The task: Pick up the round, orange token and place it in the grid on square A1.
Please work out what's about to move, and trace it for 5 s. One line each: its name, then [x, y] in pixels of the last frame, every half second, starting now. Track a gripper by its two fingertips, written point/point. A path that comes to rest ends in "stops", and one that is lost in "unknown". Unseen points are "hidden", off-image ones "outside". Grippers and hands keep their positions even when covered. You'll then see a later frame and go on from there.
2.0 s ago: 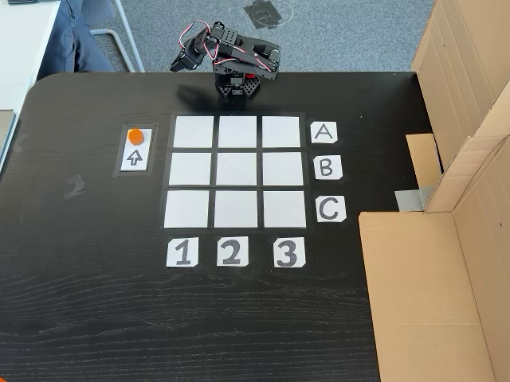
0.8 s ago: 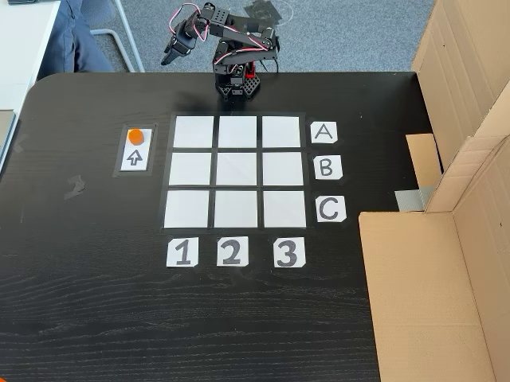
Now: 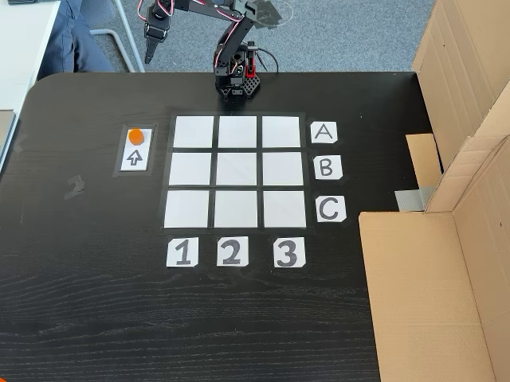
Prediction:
gripper: [148, 48]/[146, 63] [130, 68]/[129, 84] [130, 92]/[132, 111] [129, 108]/[133, 127] [134, 118]/[139, 138] [135, 126]/[140, 145] [135, 130]/[140, 149] [136, 131]/[139, 151] [137, 133]/[138, 153] [138, 134]/[138, 150] [138, 135]/[139, 144]

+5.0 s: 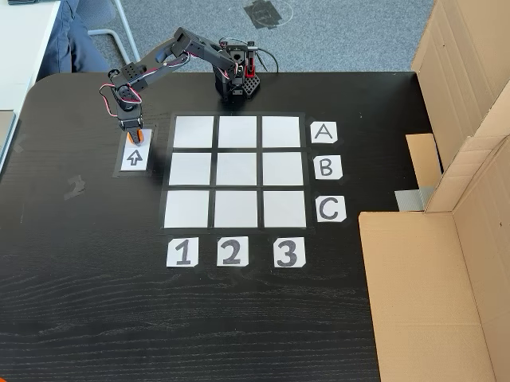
round orange token: [135, 137] [129, 128] [128, 109] [148, 94] [169, 85] [187, 100] [192, 112] [193, 120] [192, 124] stops
gripper: [138, 135]/[139, 144] [133, 129]/[133, 138] [119, 101]/[118, 109] [136, 77]/[136, 85] [174, 87]/[176, 94] [191, 99]/[194, 107] [192, 111]/[196, 119] [193, 120]/[198, 127] [191, 123]/[197, 130] [192, 124]/[197, 131] [192, 124]/[201, 138]

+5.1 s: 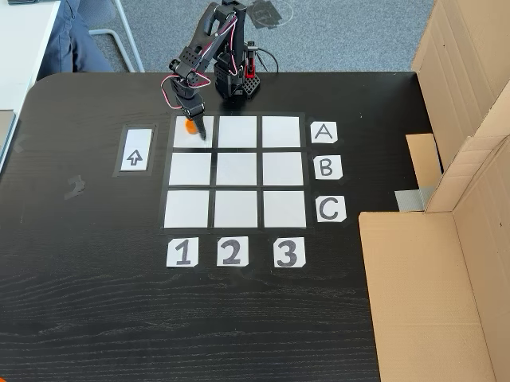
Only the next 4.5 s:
gripper: [192, 124]/[203, 140] [169, 120]/[176, 138] [128, 83]/[130, 99] [126, 16]/[120, 29] [154, 15]/[144, 26] [167, 46]/[161, 55] [174, 63]/[171, 68] stops

